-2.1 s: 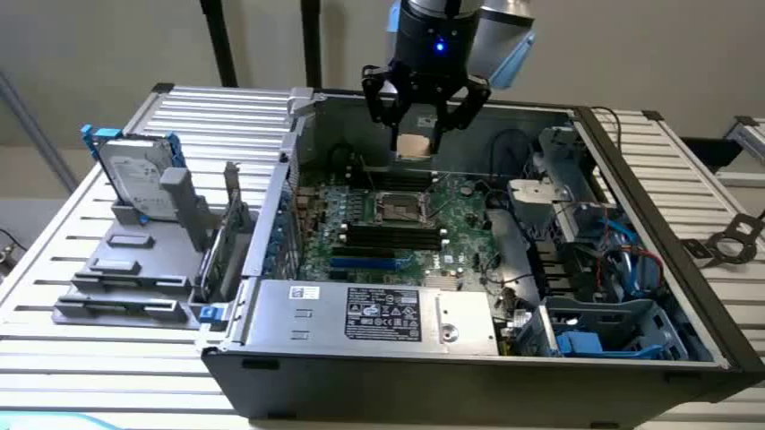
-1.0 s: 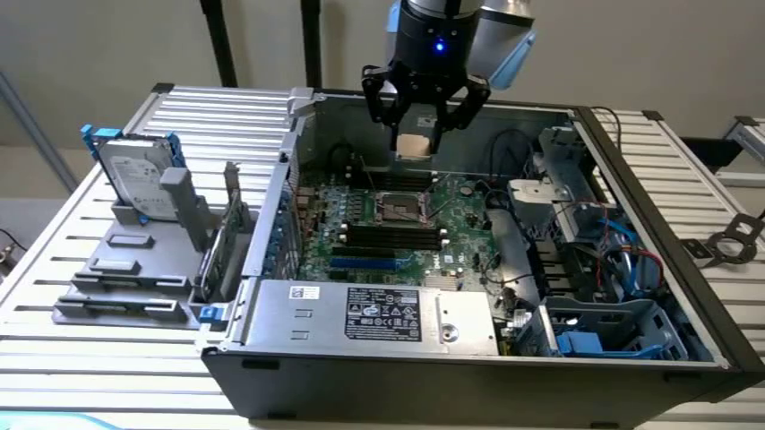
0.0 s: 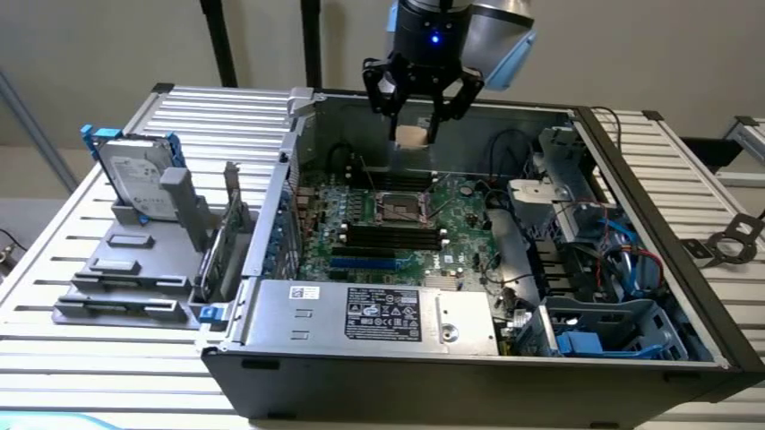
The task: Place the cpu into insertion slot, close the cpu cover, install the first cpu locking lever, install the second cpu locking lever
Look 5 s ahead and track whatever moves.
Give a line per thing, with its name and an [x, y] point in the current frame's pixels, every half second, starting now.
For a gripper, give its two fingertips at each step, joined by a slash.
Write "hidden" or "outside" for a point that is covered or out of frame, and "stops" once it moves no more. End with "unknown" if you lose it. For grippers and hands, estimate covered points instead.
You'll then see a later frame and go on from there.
silver CPU chip: [411, 136] [413, 137] [414, 138] [415, 139] [415, 140] [415, 142] [415, 144] [415, 146] stops
gripper: [426, 143]/[394, 140] [428, 143]/[396, 140] [429, 144]/[398, 141] [430, 145]/[398, 142] [430, 147]/[399, 142] [430, 149]/[399, 142] [430, 152]/[400, 143] [430, 155]/[401, 145] [430, 157]/[402, 146] stops

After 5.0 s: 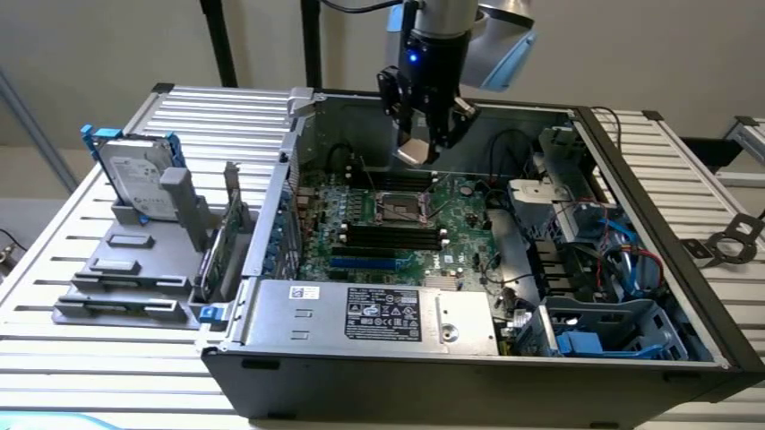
silver CPU chip: [415, 152] [414, 153] [414, 155] [414, 157] [414, 159] [414, 161] [414, 163] [414, 165] [414, 167] [414, 171] [415, 174]
gripper: [429, 163]/[404, 148] [429, 165]/[406, 150] [428, 167]/[407, 151] [427, 170]/[409, 153] [426, 172]/[410, 154] [426, 174]/[411, 156] [425, 177]/[413, 157] [423, 179]/[414, 159] [422, 181]/[416, 161] [421, 184]/[417, 164] [419, 187]/[417, 167]

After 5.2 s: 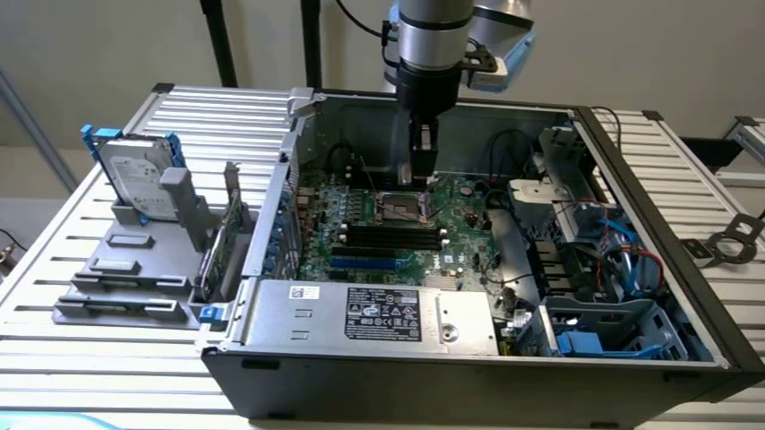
silver CPU chip: [415, 176] [407, 178] [404, 182] [403, 188] [403, 191] [402, 194] [402, 198] stops
gripper: [418, 188]/[417, 169] [410, 191]/[410, 172] [405, 195]/[405, 175] [404, 199]/[405, 179] [404, 203]/[404, 184] [403, 208]/[403, 188] [402, 212]/[403, 192] [402, 214]/[402, 194] stops

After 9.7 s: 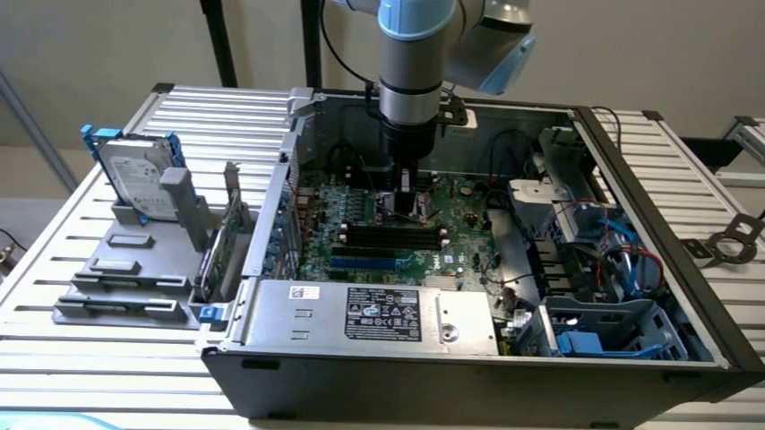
gripper: [401, 221]/[401, 202] [401, 221]/[401, 202] [401, 221]/[401, 202] [401, 221]/[401, 202] [401, 223]/[401, 200] [401, 223]/[401, 200] [401, 221]/[401, 198] [402, 216]/[402, 194] [399, 209]/[399, 196] [389, 205]/[389, 199] [381, 199]/[381, 199]

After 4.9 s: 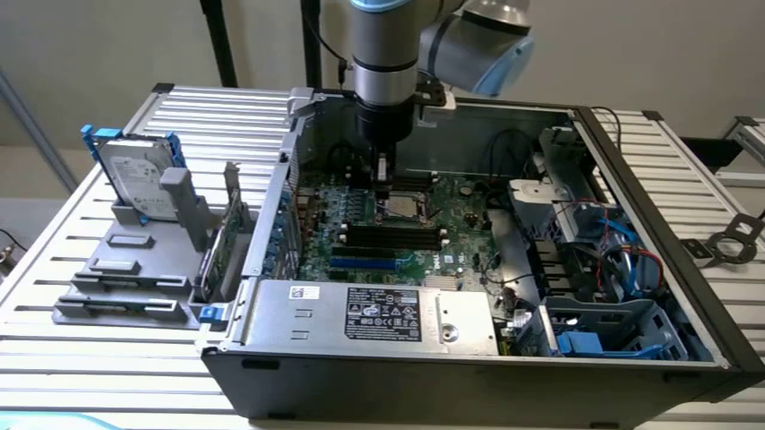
gripper: [382, 200]/[382, 200] [379, 199]/[379, 199] [379, 199]/[379, 199] [379, 199]/[379, 199] [381, 199]/[381, 198] [394, 196]/[394, 196] [410, 189]/[410, 189] [425, 182]/[425, 181] [441, 177]/[441, 177] [456, 176]/[456, 176] [469, 178]/[469, 178]

